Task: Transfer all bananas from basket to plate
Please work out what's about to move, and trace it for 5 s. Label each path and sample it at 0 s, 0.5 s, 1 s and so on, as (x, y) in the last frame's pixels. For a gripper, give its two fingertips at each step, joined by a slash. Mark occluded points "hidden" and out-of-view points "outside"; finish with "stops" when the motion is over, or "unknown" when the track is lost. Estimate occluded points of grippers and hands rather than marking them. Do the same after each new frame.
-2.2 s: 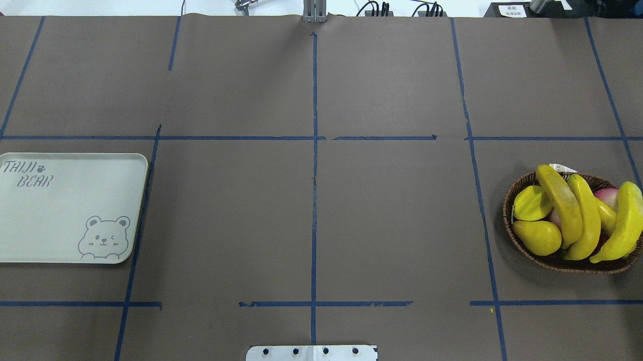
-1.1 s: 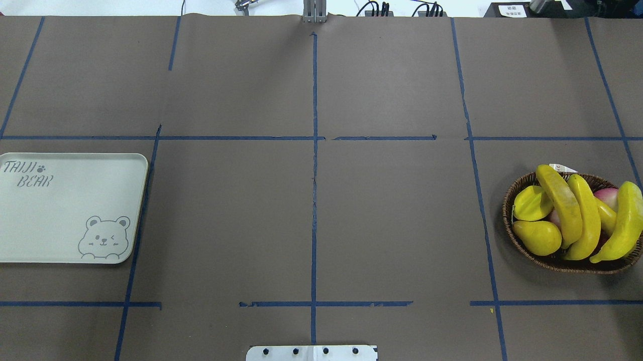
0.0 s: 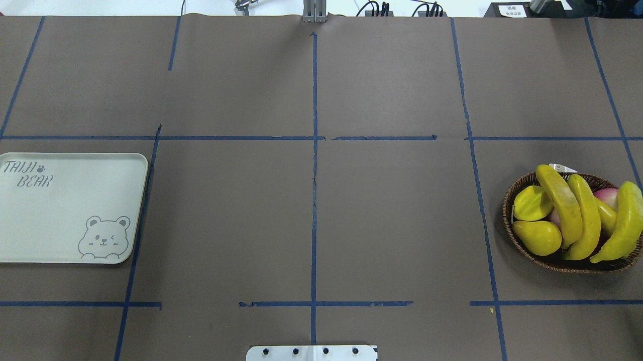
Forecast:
bright yellow banana: (625, 224) (625, 224) (625, 224) (625, 223) (625, 221) (613, 217) (578, 212) (526, 201) (455, 205) (381, 216) (323, 225)
robot's left gripper: outside outside outside outside outside outside outside outside outside (52, 141)/(89, 143) (159, 155)/(195, 147)
robot's right gripper: outside (607, 221)/outside (599, 227)/outside (606, 231)/outside (611, 237)/(634, 244) (604, 233)/(623, 239) (565, 228)/(582, 234) (498, 216)/(513, 221) (438, 223)/(452, 227) (364, 240)/(377, 244) (308, 249)/(322, 252)

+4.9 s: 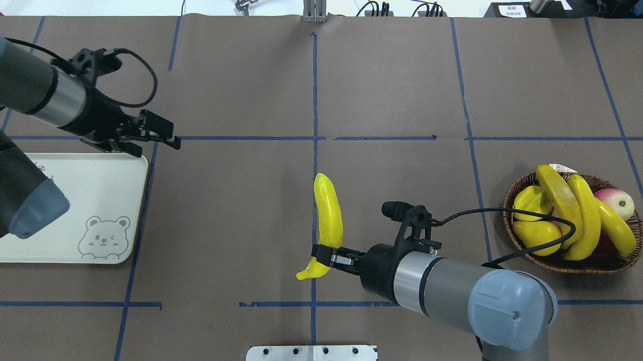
bright yellow banana: (327, 226) (306, 220) (290, 217) (288, 219) (288, 219) (287, 218) (281, 216) (252, 199) (160, 182) (79, 183) (30, 186)
robot's left gripper: (140, 152)/(175, 146) (217, 167)/(254, 153) (260, 190)/(298, 175) (272, 197)/(305, 184) (281, 196)/(301, 187) (284, 195)/(298, 189) (278, 191)/(292, 185) (228, 165)/(241, 158) (151, 153)/(164, 147) (66, 156)/(80, 150) (11, 166)/(26, 160)
robot's right gripper: (316, 250)/(330, 253) (285, 242)/(300, 245) (275, 240)/(290, 243) (274, 240)/(289, 243) (275, 240)/(290, 243) (274, 235)/(292, 239) (269, 227)/(308, 236) (303, 224)/(343, 234) (360, 196)/(402, 208) (429, 196)/(472, 200) (496, 191)/(538, 187)

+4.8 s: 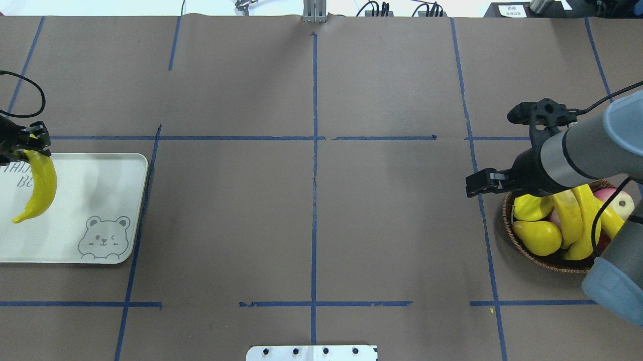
bright yellow banana: (41, 183) (17, 190) (2, 195) stops
robot's left gripper: (34, 160)/(49, 153) outside/(5, 168) outside/(3, 170) outside/(5, 171) outside/(22, 162) outside/(35, 158) stops
robot's right gripper: (467, 193)/(509, 193) (513, 191)/(555, 185) (517, 191)/(559, 185) (517, 191)/(559, 185) (529, 194)/(572, 188) (565, 208)/(606, 200) (557, 222)/(596, 214) (549, 221)/(585, 214) (552, 225)/(585, 217) (553, 228)/(581, 221) (558, 224)/(576, 220)

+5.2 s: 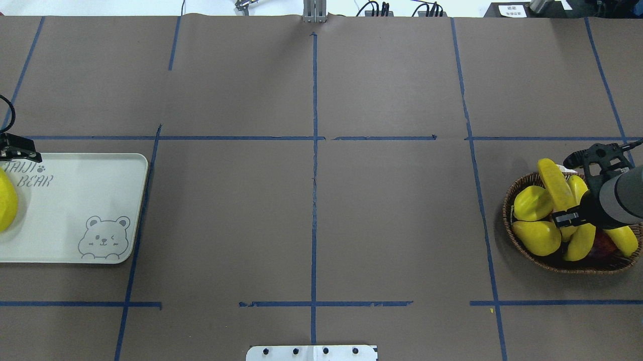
dark yellow banana: (561, 198) (558, 187) (522, 172) (470, 165) (414, 184) (358, 202) (333, 214) (324, 223) stops
robot's left gripper: outside/(39, 159) (2, 172)/(41, 158) (24, 156)/(61, 143) (93, 144)/(127, 126) (183, 158)/(214, 135) (235, 173)/(266, 145) (276, 192)/(309, 165) (298, 209)/(332, 184) (313, 209)/(342, 187) (324, 204)/(337, 194) (320, 201)/(333, 191)
robot's right gripper: (559, 221)/(577, 217) (556, 212)/(574, 209) (517, 197)/(535, 194) (461, 189)/(476, 189) (402, 201)/(416, 204) (339, 229)/(353, 232) (308, 253)/(322, 255) (306, 254)/(320, 256) (306, 254)/(320, 256) (305, 253)/(319, 255) (297, 244)/(328, 249)

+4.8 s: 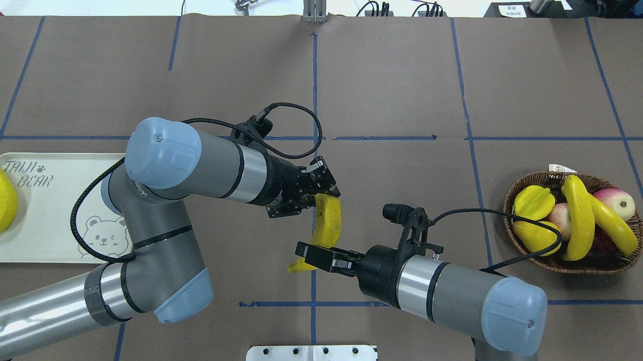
dark yellow banana: (325, 224) (312, 215) (252, 191) (170, 191) (94, 190) (37, 187) (30, 187) stops
robot's left gripper: (324, 204)/(336, 194) (305, 193)/(317, 182) (246, 167)/(258, 158) (169, 165)/(183, 157) (95, 168)/(111, 162) (37, 161)/(54, 155) (27, 162)/(40, 153) (21, 165)/(32, 156) (14, 168)/(25, 159) (4, 165)/(24, 149) (2, 152)/(34, 128)
robot's right gripper: (300, 248)/(320, 251) (301, 242)/(335, 247) (318, 238)/(355, 244) (363, 211)/(404, 219) (417, 192)/(461, 193) (467, 186)/(512, 180) (484, 185)/(529, 178) (485, 185)/(529, 178) (485, 185)/(529, 178) (490, 186)/(535, 178) (514, 191)/(560, 183)

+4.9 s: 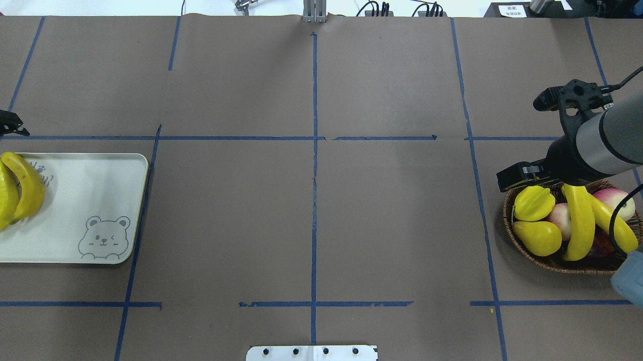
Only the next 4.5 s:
slender yellow banana: (580, 218) (580, 218) (580, 218) (580, 218) (580, 218) (581, 217) (578, 216) (573, 209) (563, 202) (533, 197)
robot's left gripper: outside/(29, 131) (39, 154)/(73, 132) (71, 165)/(106, 145) (75, 167)/(110, 148) (76, 168)/(111, 148) (76, 168)/(111, 148) (76, 168)/(111, 148) (78, 168)/(113, 149) (96, 164)/(131, 146) (123, 160)/(157, 143)
robot's right gripper: (508, 189)/(554, 181) (540, 201)/(588, 192) (563, 212)/(608, 207) (562, 224)/(607, 221) (568, 236)/(614, 232) (568, 241)/(605, 237) (574, 239)/(592, 237) (566, 233)/(585, 231) (552, 225)/(569, 224) (522, 220)/(535, 221)

